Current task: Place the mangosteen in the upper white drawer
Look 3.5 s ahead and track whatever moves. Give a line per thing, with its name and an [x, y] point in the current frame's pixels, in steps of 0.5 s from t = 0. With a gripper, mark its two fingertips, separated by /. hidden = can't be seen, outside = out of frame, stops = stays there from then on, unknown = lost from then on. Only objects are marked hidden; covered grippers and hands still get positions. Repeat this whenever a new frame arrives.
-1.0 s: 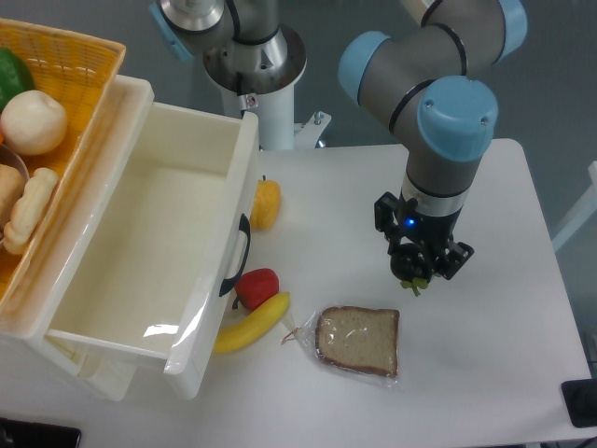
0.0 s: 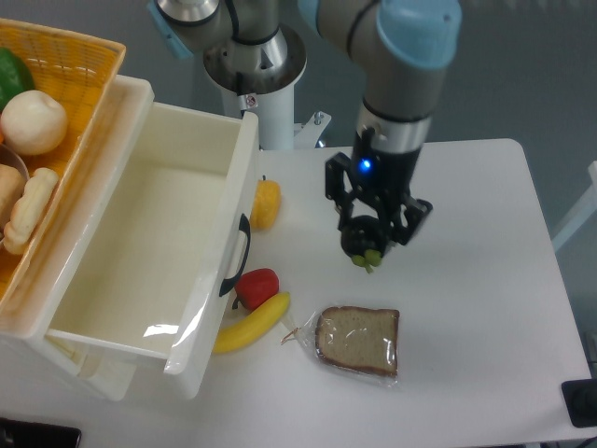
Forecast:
dark mangosteen with green stem: [364, 240] [295, 231] [227, 222] [159, 213] [146, 226] [150, 249] [162, 273] [168, 277]
gripper: [365, 243]/[365, 243] [289, 213]/[289, 213] [194, 208]/[194, 208] [162, 211]/[162, 211] [147, 227]/[146, 224] [153, 249]/[139, 215] [153, 252]/[124, 204] [225, 256]/[167, 216]

